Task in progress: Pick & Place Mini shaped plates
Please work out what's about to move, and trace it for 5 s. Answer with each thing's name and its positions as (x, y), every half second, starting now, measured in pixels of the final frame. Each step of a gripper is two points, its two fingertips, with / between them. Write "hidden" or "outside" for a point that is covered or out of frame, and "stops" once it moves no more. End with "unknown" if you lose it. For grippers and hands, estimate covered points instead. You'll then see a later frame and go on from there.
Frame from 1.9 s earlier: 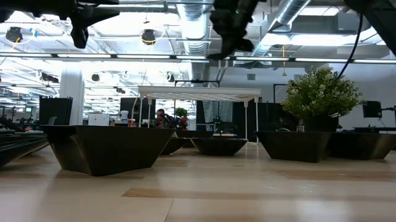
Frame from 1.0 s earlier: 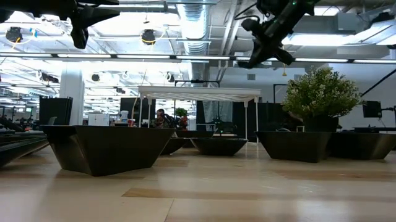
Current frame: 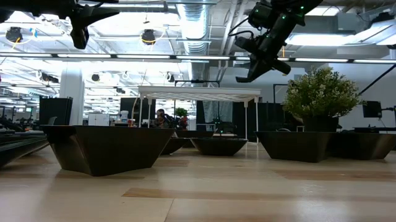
robot's left gripper: (120, 22)/(118, 12) (120, 22)/(118, 12) (120, 22)/(118, 12) (120, 22)/(118, 12) (112, 5)/outside (86, 52)/(83, 40) (30, 108)/(31, 106) (43, 121)/(46, 114) (24, 158)/(28, 155) (30, 158)/(34, 154) (32, 156)/(32, 156)
robot's right gripper: (246, 82)/(246, 82) (247, 82)/(247, 82) (247, 82)/(248, 82) (245, 80)/(247, 81) (232, 60)/(233, 61) (219, 28)/(220, 29) (222, 18)/(222, 20) stops

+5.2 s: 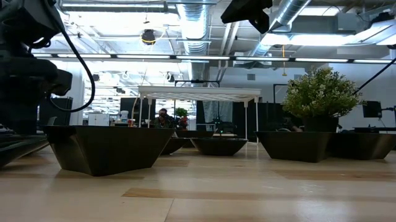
mini black plate: (30, 134) (46, 124) (95, 60) (122, 28) (124, 35) (125, 36) (124, 36) (123, 35) (123, 33) (123, 30) (126, 34)
robot's left gripper: (35, 156)/(35, 155) (50, 139)/(50, 139) (104, 77)/(104, 76) (119, 49)/(119, 48) (121, 54)/(121, 54) (121, 55)/(121, 54) (121, 55)/(121, 54) (120, 54)/(121, 54) (120, 53)/(120, 53) (120, 39)/(120, 39) (128, 55)/(128, 55)
robot's right gripper: (221, 18)/(222, 20) (221, 19)/(222, 21) (200, 11)/(200, 12) (146, 2)/(148, 6) (125, 8)/(134, 23) (129, 21)/(139, 36) (129, 23)/(140, 39) (128, 22)/(139, 37) (126, 8)/(135, 21) outside/(133, 11) outside/(153, 3)

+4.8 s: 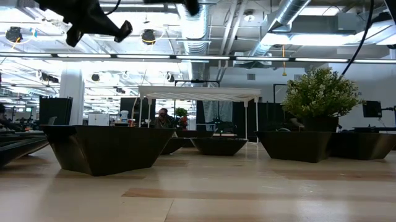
mini black plate: (124, 31) (128, 39) (133, 46) (134, 44) (136, 40) (137, 39) (139, 38) (141, 35) (149, 26) (187, 32) (234, 58)
robot's left gripper: (122, 44)/(122, 44) (131, 62)/(131, 62) (131, 58)/(131, 58) (132, 56)/(133, 56) (135, 52)/(135, 52) (135, 52)/(135, 51) (136, 50)/(136, 49) (134, 45)/(135, 42) (129, 34)/(130, 27) (126, 29)/(127, 22) (126, 20)/(127, 13)
robot's right gripper: outside (146, 18)/(152, 21) (140, 19)/(148, 24) (130, 26)/(146, 35) (135, 30)/(147, 37) (139, 33)/(144, 36) (143, 36)/(143, 36) (141, 33)/(142, 33) (147, 27)/(147, 27) (192, 30)/(192, 30) (233, 61)/(233, 61)

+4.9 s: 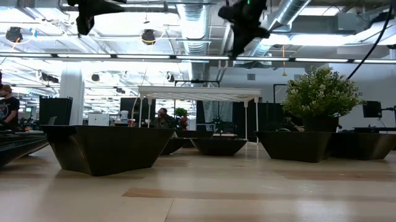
mini black plate: (233, 55) (237, 68) (240, 79) (240, 86) (239, 88) (239, 88) (240, 83) (241, 87) hidden hidden hidden
robot's right gripper: (233, 55)/(233, 55) (236, 71)/(236, 71) (240, 82)/(240, 82) (239, 90)/(239, 90) (239, 90)/(239, 90) (239, 90)/(239, 90) (240, 85)/(240, 85) (238, 85)/(240, 87) (238, 83)/(241, 85) (242, 66)/(245, 68) (241, 36)/(244, 37)

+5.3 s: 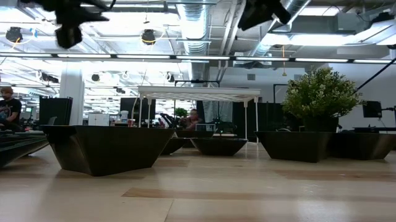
robot's left gripper: (111, 31)/(110, 21) (88, 46)/(89, 34) (94, 52)/(95, 39) outside outside outside outside outside outside (36, 119)/(29, 109) outside
robot's right gripper: (238, 26)/(241, 28) (227, 24)/(230, 27) (243, 21)/(244, 23) (269, 22)/(268, 25) (279, 7)/(278, 11) outside outside outside outside outside outside

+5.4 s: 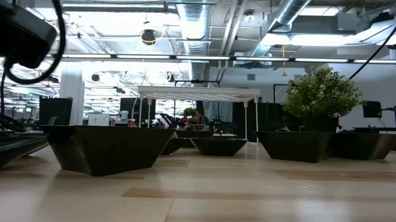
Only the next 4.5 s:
robot's left gripper: outside outside outside outside outside outside outside outside outside/(1, 173) (0, 175)/(0, 175)

